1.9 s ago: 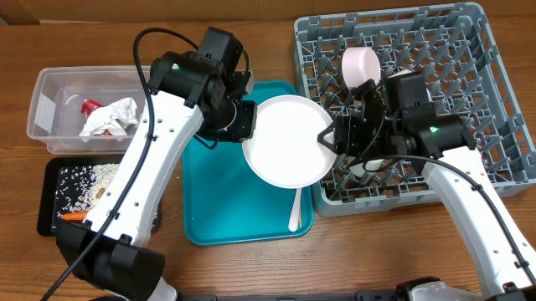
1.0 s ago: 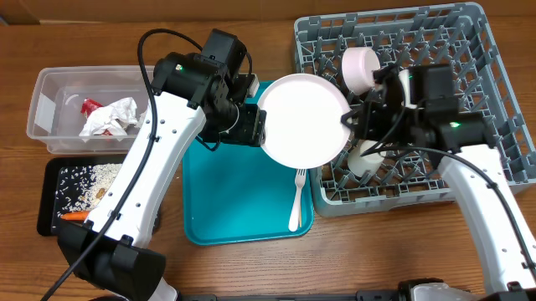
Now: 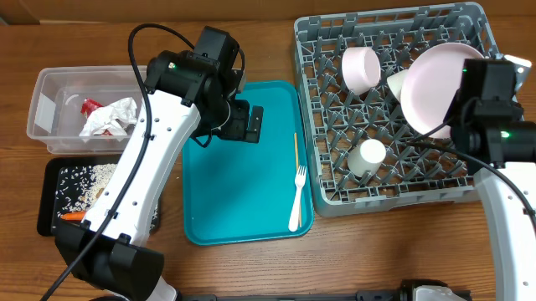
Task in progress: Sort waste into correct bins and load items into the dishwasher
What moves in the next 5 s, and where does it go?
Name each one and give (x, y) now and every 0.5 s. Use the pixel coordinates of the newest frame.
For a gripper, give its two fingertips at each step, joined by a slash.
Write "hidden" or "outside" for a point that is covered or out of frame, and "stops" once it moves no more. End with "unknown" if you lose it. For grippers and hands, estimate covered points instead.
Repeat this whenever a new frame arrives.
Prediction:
pale pink plate: (445, 90) (426, 99) (415, 107) (410, 113) hidden hidden (407, 121) stops
robot's left gripper: (212, 132)/(257, 135) (212, 132)/(257, 135) (212, 133)/(256, 135) (212, 133)/(256, 135) (212, 133)/(256, 135) (212, 133)/(256, 135) (212, 129)/(257, 132) (212, 129)/(256, 132) (212, 129)/(256, 132) (202, 108)/(247, 103) (86, 145)/(123, 115)
robot's right gripper: (486, 107)/(486, 107) (475, 110)/(475, 110) (446, 113)/(446, 113) (440, 115)/(441, 115) (416, 113)/(433, 114) (394, 103)/(432, 106) (341, 116)/(386, 119) (316, 129)/(354, 133) stops

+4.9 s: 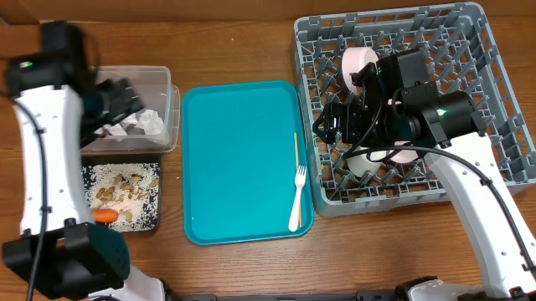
robot's left gripper: (95, 140)/(134, 113) (85, 146)/(120, 115) stops
robot's right gripper: (315, 130)/(353, 134) (315, 130)/(353, 134) (315, 130)/(353, 134) (307, 122)/(343, 126) (259, 156)/(294, 154) (245, 186)/(283, 182) (274, 179)/(310, 181) (278, 191)/(310, 194) (272, 207)/(303, 207) (276, 208)/(306, 208) (277, 210)/(305, 207)

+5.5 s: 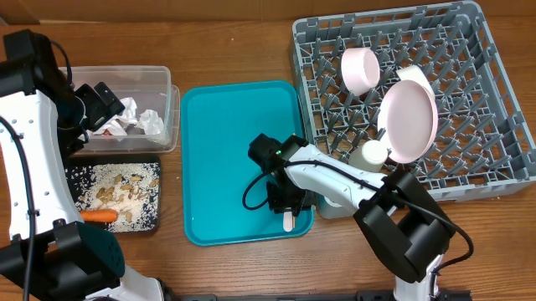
white plastic fork: (290, 198) (291, 197) (291, 197) (291, 197) (291, 197) (292, 197) (293, 197) (294, 197) (294, 197) (292, 198) (294, 182)
robot's right gripper: (285, 210)/(298, 208) (283, 194)/(296, 193) (274, 194)/(288, 193) (273, 194)/(287, 193) (275, 193)/(289, 192) (274, 193)/(288, 192) (271, 188)/(287, 186) (280, 186)/(297, 183) (283, 194)/(301, 191) (285, 194)/(294, 193) (288, 193)/(290, 193)

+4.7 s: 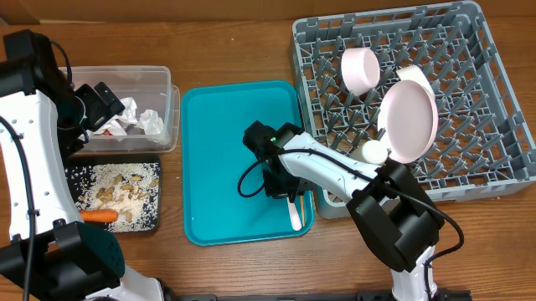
white plastic fork: (291, 198) (298, 168) (306, 133) (329, 99) (339, 89) (344, 88) (346, 96) (343, 110) (344, 116) stops
robot's right gripper: (286, 194)/(292, 193) (287, 193)/(288, 193) (278, 142)/(279, 141) (336, 90)/(338, 90) (337, 86)/(338, 85) (351, 84)/(353, 84) (344, 90)/(346, 90) (342, 103)/(344, 103) (337, 104)/(349, 101) (319, 109)/(331, 107) (247, 150)/(264, 144)

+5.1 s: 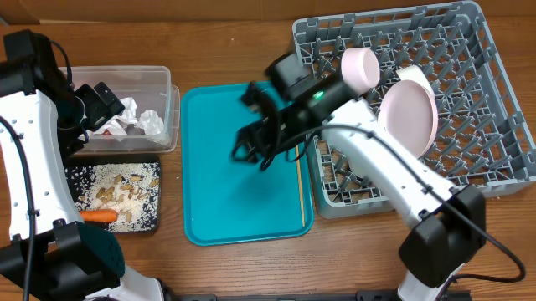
robot's right gripper: (227, 164)/(254, 152) (201, 210)/(228, 185) (234, 184)/(256, 175) (270, 183)/(274, 182) (285, 178)/(286, 178) (296, 182)/(297, 182) (302, 189)/(303, 189) (303, 192)/(305, 191) (300, 192)/(303, 191) (295, 196)/(296, 196) (283, 195)/(283, 195)

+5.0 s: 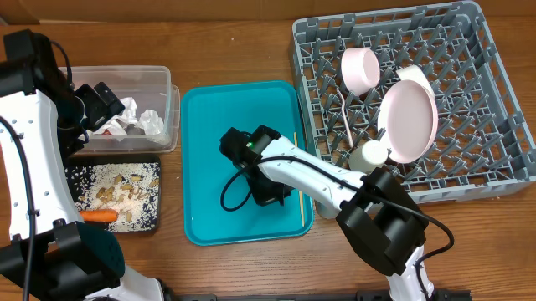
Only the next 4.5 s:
wooden chopstick: (299, 179) (299, 179) (299, 179) (298, 179) (292, 180) stops
robot's right gripper: (283, 195)/(283, 195) (306, 177)/(306, 177) (306, 176)/(306, 176) (305, 177)/(305, 177) (300, 178)/(300, 178) (291, 177)/(291, 177) (277, 174)/(283, 172) (261, 173)/(295, 165) (261, 171)/(293, 164) (268, 175)/(290, 170)

